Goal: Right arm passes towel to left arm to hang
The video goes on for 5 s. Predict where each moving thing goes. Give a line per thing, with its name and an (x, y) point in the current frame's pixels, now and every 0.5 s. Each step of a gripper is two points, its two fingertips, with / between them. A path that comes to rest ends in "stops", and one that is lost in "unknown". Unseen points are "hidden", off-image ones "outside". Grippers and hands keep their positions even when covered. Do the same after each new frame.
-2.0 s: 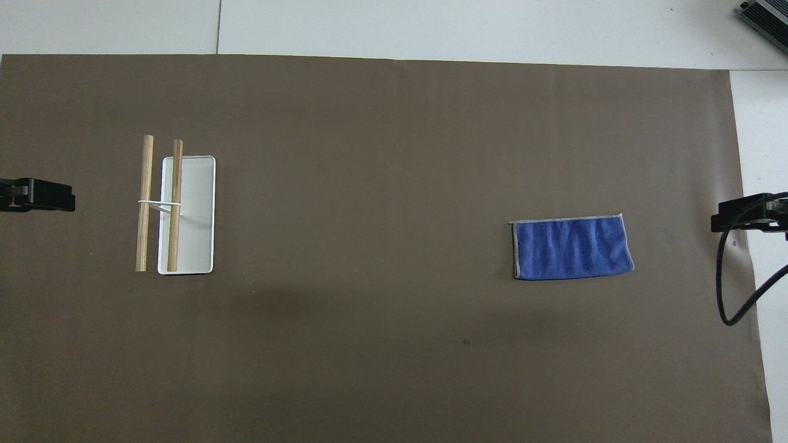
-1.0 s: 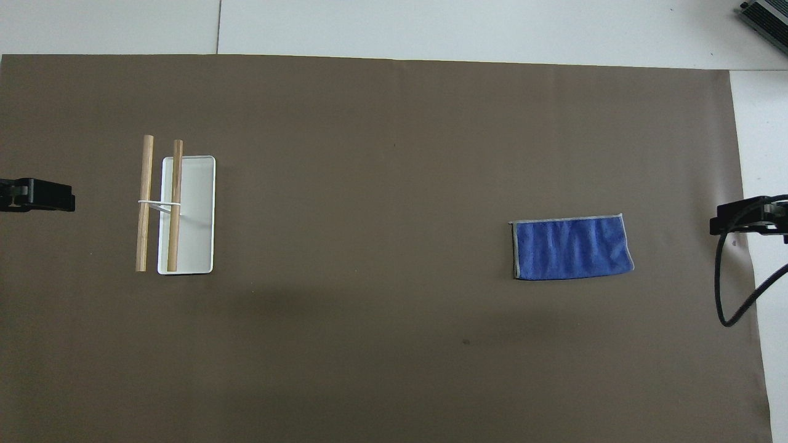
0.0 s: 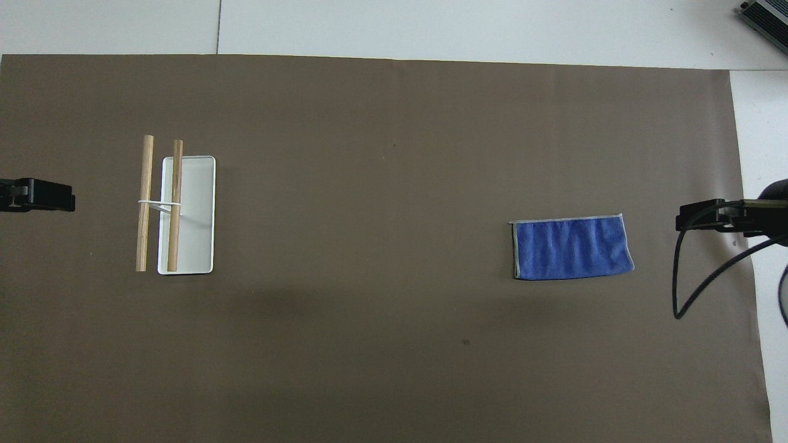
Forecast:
blue towel: (573, 247) (573, 247) (573, 247) (572, 247) (568, 238) (557, 215) (533, 198) (505, 183) (451, 189) (378, 186) (340, 189)
robot's left gripper: (59, 202)/outside (59, 202)/outside (59, 202)/outside (59, 203)/outside (59, 203)/outside (59, 203)/outside (60, 203)/outside (67, 203)/outside (154, 153)/(115, 199) (234, 138)/(229, 200) (279, 154)/(281, 214)
robot's right gripper: (746, 230)/(682, 224) (650, 219)/(599, 218) (607, 229)/(565, 232) (598, 240)/(568, 242) (576, 236)/(575, 236) (576, 203)/(575, 203) (549, 184)/(547, 183) (521, 169)/(520, 167) (464, 172)/(464, 169) (400, 172)/(400, 169) (366, 176)/(367, 173)

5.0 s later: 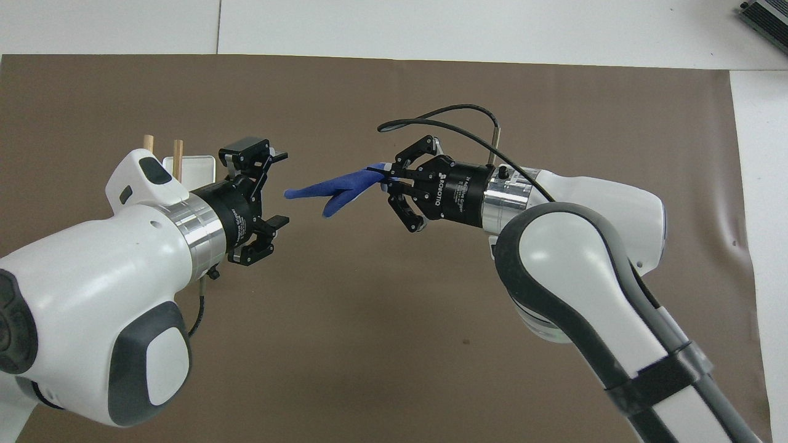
blue towel: (341, 188) (327, 194) (324, 194) (309, 183) (242, 176) (229, 180) (193, 169) (155, 156) (147, 162) (154, 167) (157, 167)
robot's left gripper: (277, 154)/(279, 214) (282, 141)/(288, 198) (293, 152)/(293, 182) (278, 160)/(278, 161) (237, 148)/(237, 149) (189, 141)/(189, 142) (147, 134)/(147, 136) (98, 128)/(98, 129) (78, 135)/(77, 136) (87, 135)/(87, 136) (90, 132)/(90, 134)
robot's right gripper: (367, 175)/(368, 172) (357, 181)/(357, 178) (350, 184)/(350, 181) (349, 184)/(350, 182) (368, 205)/(366, 167) (475, 205)/(436, 176) (583, 187)/(533, 175) (668, 190)/(611, 180) (765, 212)/(698, 201) (752, 218)/(685, 209) (745, 219)/(679, 212)

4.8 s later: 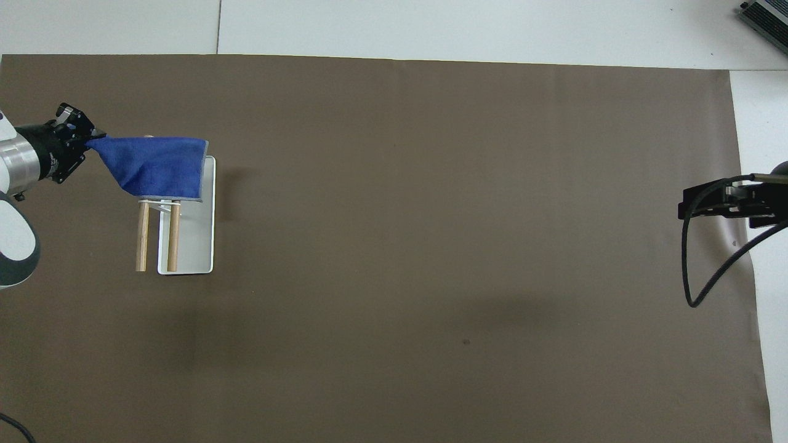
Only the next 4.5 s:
robot's left gripper: (88, 130)/(87, 131) (98, 142)/(97, 144) (92, 113)/(82, 151) (83, 91)/(75, 140) (57, 87)/(27, 137) (50, 145)/outside (34, 178)/outside (29, 183)/outside (40, 183)/outside (47, 182)/outside

